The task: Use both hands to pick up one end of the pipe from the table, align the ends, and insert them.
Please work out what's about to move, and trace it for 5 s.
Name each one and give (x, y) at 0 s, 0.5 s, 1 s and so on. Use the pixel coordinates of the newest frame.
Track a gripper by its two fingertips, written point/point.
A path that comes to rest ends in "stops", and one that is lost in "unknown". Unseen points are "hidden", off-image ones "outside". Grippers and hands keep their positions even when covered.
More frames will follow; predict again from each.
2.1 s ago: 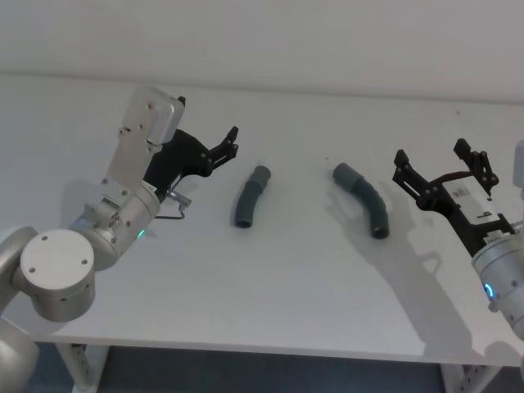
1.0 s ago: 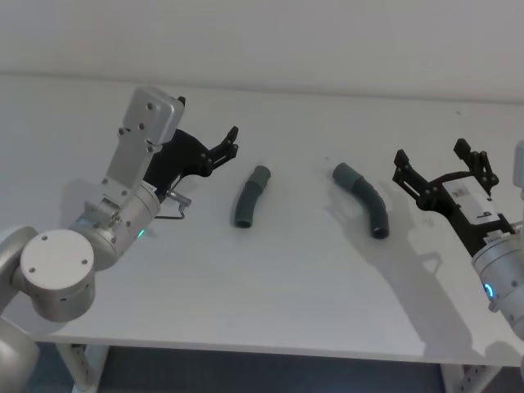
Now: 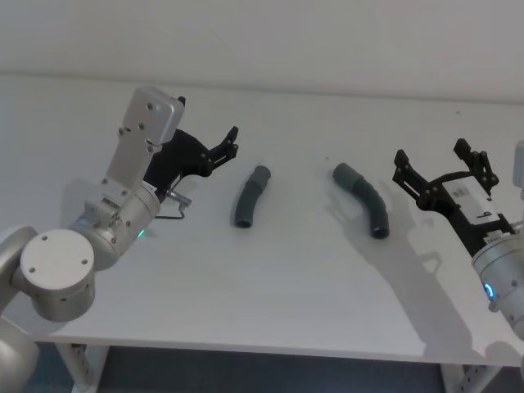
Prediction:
robot's left gripper: (185, 101)/(235, 131) (192, 100)/(241, 131) (219, 118)/(263, 147) (236, 145)/(279, 170) (231, 160)/(274, 183) (238, 156)/(279, 180) (247, 158)/(288, 182) (247, 163)/(288, 187) (246, 169)/(289, 192) (244, 178)/(288, 198) (242, 181)/(286, 199)
robot's right gripper: (400, 153)/(457, 141) (397, 154)/(453, 140) (392, 163)/(444, 147) (381, 176)/(430, 160) (368, 183)/(416, 169) (358, 191)/(404, 177) (351, 200)/(396, 185) (347, 205)/(391, 190) (345, 209)/(389, 193) stops

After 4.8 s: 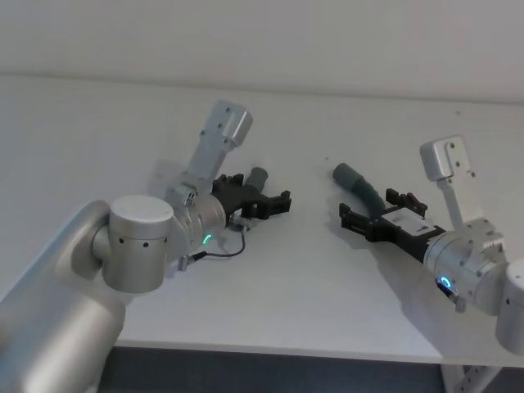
robot's left gripper: (242, 180)/(286, 198) (241, 182)/(284, 199) (248, 186)/(275, 196) (253, 189)/(270, 195) stops
robot's right gripper: (342, 207)/(387, 191) (347, 203)/(381, 191) (358, 199)/(372, 195) stops

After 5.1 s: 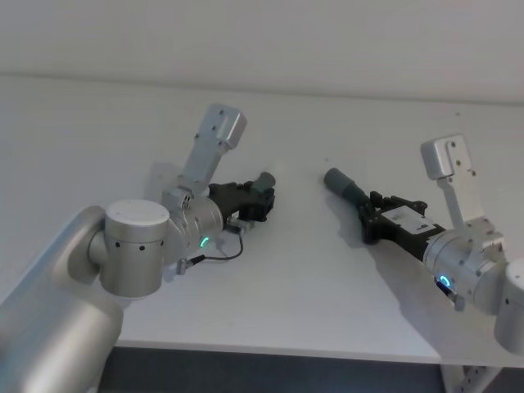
dark gray hose with white connector: (253, 197) (255, 195) (265, 165) (278, 144) (280, 137) (281, 133) (283, 130) (285, 127) (287, 126) (292, 125) (296, 123)
dark gray hose with wide socket: (357, 201) (355, 199) (353, 193) (353, 193) (353, 193) (353, 193) (353, 193) (353, 193) (354, 192) (357, 186) (361, 180)
robot's left gripper: (253, 189)/(269, 195) (255, 185)/(271, 191) (267, 152)/(283, 162) (282, 130)/(295, 144) (286, 123)/(298, 140) (287, 120)/(297, 137) (289, 116)/(300, 133) (291, 113)/(303, 130) (292, 111)/(303, 129) (290, 112)/(302, 129) (299, 111)/(310, 129)
robot's right gripper: (360, 199)/(370, 195) (358, 195)/(368, 192) (355, 178)/(365, 173) (365, 171)/(374, 166) (360, 174)/(385, 159) (347, 184)/(387, 160) (333, 193)/(370, 171) (329, 196)/(366, 175) (334, 193)/(360, 178) (343, 189)/(353, 183) (351, 177)/(360, 171)

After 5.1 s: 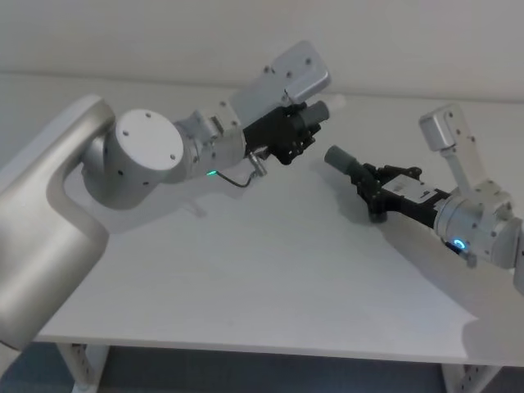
dark gray hose with white connector: (297, 123) (300, 119) (295, 108) (294, 116) (294, 124) (294, 133) stops
dark gray hose with wide socket: (362, 179) (385, 158) (421, 147) (430, 150) (439, 154) (449, 158) (420, 151) (408, 147) (408, 145) stops
robot's left gripper: (304, 109)/(315, 128) (311, 106)/(318, 126) (307, 91)/(312, 113) (314, 95)/(316, 118) (312, 112)/(311, 135) (310, 119)/(308, 142) stops
robot's right gripper: (354, 173)/(364, 167) (377, 153)/(387, 146) (414, 143)/(424, 132) (444, 146)/(454, 133) (461, 151)/(469, 136) (441, 160)/(448, 144) (410, 153)/(417, 137) (395, 148)/(401, 133) (400, 149)/(406, 133) (407, 145)/(413, 130) (398, 147)/(404, 132)

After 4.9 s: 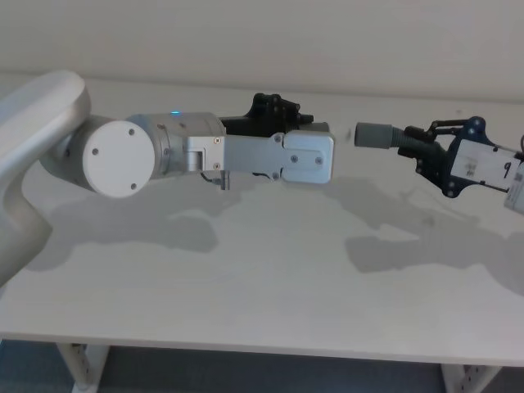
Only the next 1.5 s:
dark gray hose with wide socket: (407, 143) (401, 139) (394, 142) (390, 145)
robot's right gripper: (400, 147)/(406, 131) (394, 144)/(399, 128) (386, 147)/(391, 131) (383, 150)/(387, 135)

